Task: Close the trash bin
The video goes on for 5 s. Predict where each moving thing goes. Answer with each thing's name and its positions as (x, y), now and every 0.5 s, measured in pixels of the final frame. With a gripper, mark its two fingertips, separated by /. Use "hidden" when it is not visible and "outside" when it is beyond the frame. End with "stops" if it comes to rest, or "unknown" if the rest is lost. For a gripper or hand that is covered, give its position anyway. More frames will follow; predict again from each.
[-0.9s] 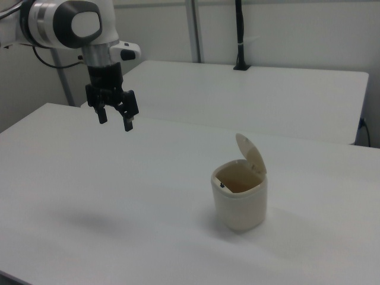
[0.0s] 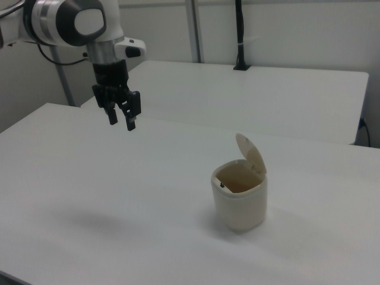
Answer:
beige trash bin lid: (251, 154) (251, 154) (251, 154) (248, 158) (244, 165) (241, 170) (239, 173) (238, 176) stops
gripper: (133, 129)/(116, 123) (188, 122)/(188, 122) (244, 123)/(244, 123) (259, 135)/(259, 135) (246, 153)/(245, 152) (234, 173)/(234, 173) (232, 176)/(232, 176) (224, 161)/(219, 158) (151, 127)/(130, 121) (135, 116)/(113, 110) (135, 119)/(113, 113)

